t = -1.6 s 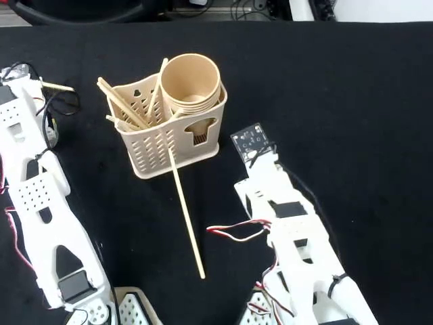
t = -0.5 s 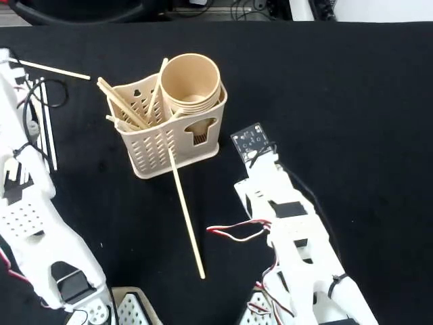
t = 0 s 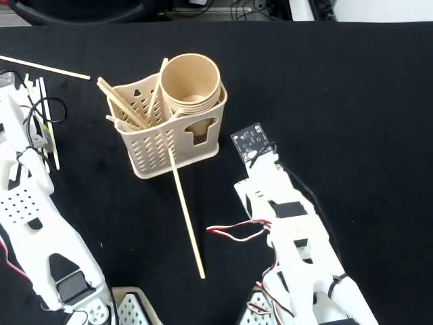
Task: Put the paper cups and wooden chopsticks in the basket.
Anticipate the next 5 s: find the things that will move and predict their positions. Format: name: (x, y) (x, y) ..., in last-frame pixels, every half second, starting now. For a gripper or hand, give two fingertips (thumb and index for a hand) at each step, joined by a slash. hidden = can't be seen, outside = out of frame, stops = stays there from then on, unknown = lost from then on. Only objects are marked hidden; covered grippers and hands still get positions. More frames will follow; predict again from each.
wooden chopstick: (38, 125) (37, 126) (36, 127) (37, 122) (48, 98) (58, 73) (71, 57) (95, 78) (119, 99) (129, 107) (129, 107)
left gripper: (27, 129)/(42, 127) (29, 127)/(40, 125) (31, 125)/(39, 124) (35, 119)/(40, 119) (51, 101)/(57, 99) (66, 82)/(73, 80) (72, 74)/(82, 70) (43, 108)/(61, 101) (15, 142)/(39, 131) (26, 180)/(54, 173) (50, 203)/(72, 195)
right gripper: (244, 188)/(256, 181) (244, 188)/(256, 181) (244, 188)/(256, 181) (244, 188)/(256, 181) (244, 188)/(256, 181) (244, 188)/(256, 181) (243, 189)/(255, 182) (238, 194)/(252, 185) (233, 199)/(249, 188) (214, 225)/(228, 207) (192, 223)/(207, 204)

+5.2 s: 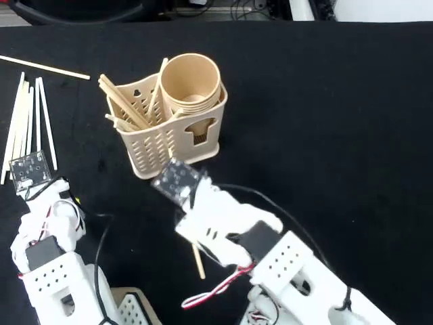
wooden chopstick: (186, 213) (186, 213) (186, 213) (185, 213) (185, 213) (183, 214) (186, 212) (166, 183) (148, 126) (142, 99) (152, 103)
right gripper: (181, 218)/(197, 200) (180, 214)/(196, 198) (179, 210)/(195, 195) (178, 207)/(194, 194) (178, 207)/(192, 196) (177, 206)/(184, 201) (178, 202)/(184, 197) (162, 186)/(169, 180) (143, 123)/(152, 118) (135, 94)/(143, 91) (145, 87)/(162, 74)

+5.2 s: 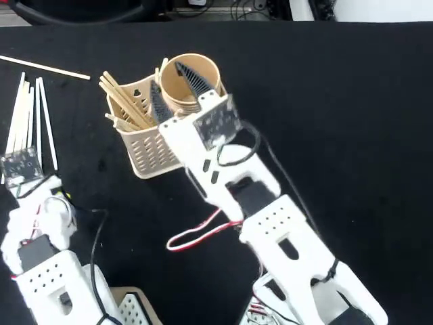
wooden chopstick: (49, 124) (49, 124) (49, 124) (49, 124) (47, 125) (39, 122) (28, 115) (16, 108) (26, 71) (46, 43) (109, 56)
left gripper: (45, 202)/(66, 194) (23, 157)/(43, 152) (25, 124)/(44, 120) (34, 115)/(50, 112) (40, 116)/(50, 115) (36, 111)/(42, 110) (25, 103)/(30, 102) (14, 95)/(19, 93) (29, 72)/(36, 69) (53, 55)/(61, 51) (100, 61)/(112, 57)
right gripper: (152, 81)/(176, 62) (248, 105)/(275, 101) (273, 143)/(298, 141) (260, 164)/(282, 160) (257, 166)/(279, 161) stops

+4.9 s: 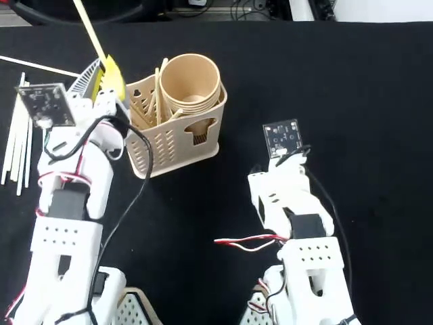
wooden chopstick: (97, 46) (160, 96) stops
wooden chopstick: (44, 133) (44, 133) (44, 133) (44, 133) (44, 133) (47, 125) (38, 79) (53, 50) (100, 69) (126, 99) (126, 99)
left gripper: (100, 58)/(108, 55) (101, 73)/(128, 67) (37, 115)/(62, 110) (26, 142)/(46, 138) (35, 134)/(49, 131) (44, 123)/(49, 122) (45, 95)/(52, 93) (65, 77)/(73, 74) (97, 79)/(108, 77) (67, 88)/(84, 82) (19, 95)/(38, 86)

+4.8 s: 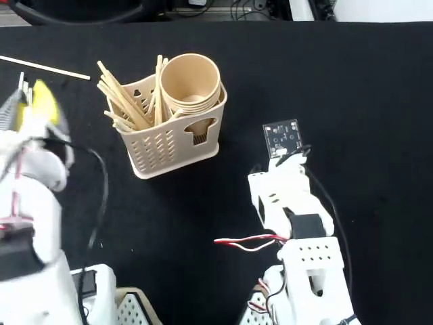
wooden chopstick: (29, 137) (29, 137) (29, 137) (28, 136) (28, 130) (29, 119) (39, 86) (55, 42) (83, 38) (117, 86) (127, 114)
left gripper: (18, 89)/(39, 80) (20, 103)/(37, 96) (22, 117)/(36, 113) (24, 126)/(34, 123) (27, 112)/(34, 110) (29, 96)/(35, 95) (38, 71)/(45, 69) (58, 59)/(66, 56) (87, 51)/(95, 48) (114, 74)/(130, 69) (61, 72)/(83, 62)

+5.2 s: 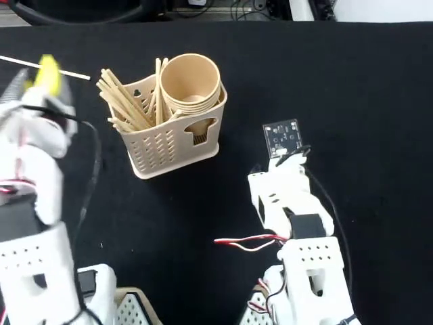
wooden chopstick: (44, 68) (44, 68) (44, 68) (44, 68) (44, 68) (44, 68) (44, 68) (44, 68) (43, 76) (42, 85) (42, 89)
left gripper: (25, 68)/(47, 56) (39, 72)/(54, 59) (50, 76)/(63, 64) (59, 80)/(72, 68) (68, 78)/(80, 65) (80, 81)/(92, 70) (67, 71)/(78, 54) (63, 69)/(75, 52) (63, 82)/(73, 72) (60, 95)/(67, 90) (61, 100)/(67, 96)
human hand: outside outside (1, 291)/(14, 322) (1, 298)/(20, 322) (20, 277)/(39, 321) (44, 292)/(37, 308) (20, 296)/(32, 302) (9, 309)/(28, 302) (7, 322)/(19, 316) outside outside

